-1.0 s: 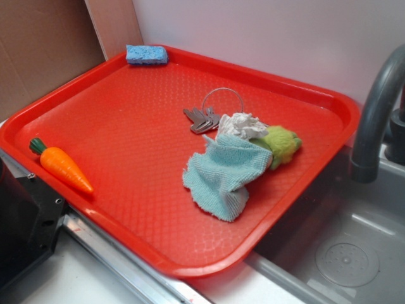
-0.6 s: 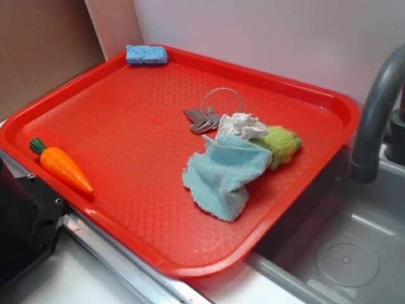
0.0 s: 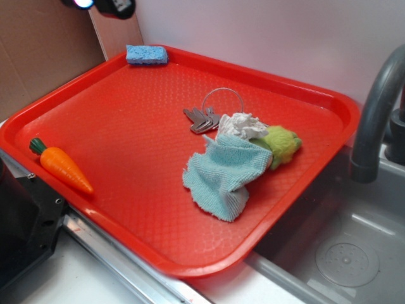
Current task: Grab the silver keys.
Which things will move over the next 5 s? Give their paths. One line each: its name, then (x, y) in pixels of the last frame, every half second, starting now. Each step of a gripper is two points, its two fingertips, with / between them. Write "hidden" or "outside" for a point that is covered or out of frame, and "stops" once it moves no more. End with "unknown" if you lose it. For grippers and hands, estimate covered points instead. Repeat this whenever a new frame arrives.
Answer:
robot's right gripper: outside/(133, 1) (160, 46)/(185, 47) (163, 47)/(188, 47) (220, 84)/(245, 92) (229, 104)/(246, 110) (201, 79)/(210, 82) (108, 21)/(121, 22) (123, 8)/(139, 10) (180, 54)/(203, 61) (208, 83)/(231, 95) (222, 94)/(238, 103)

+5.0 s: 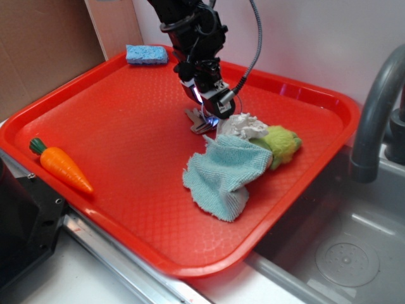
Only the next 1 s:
silver keys on a ring: (208, 117) (205, 115) (141, 71)
robot's right gripper: (222, 94)/(238, 103) (225, 103)/(231, 107) (145, 30)/(155, 31)

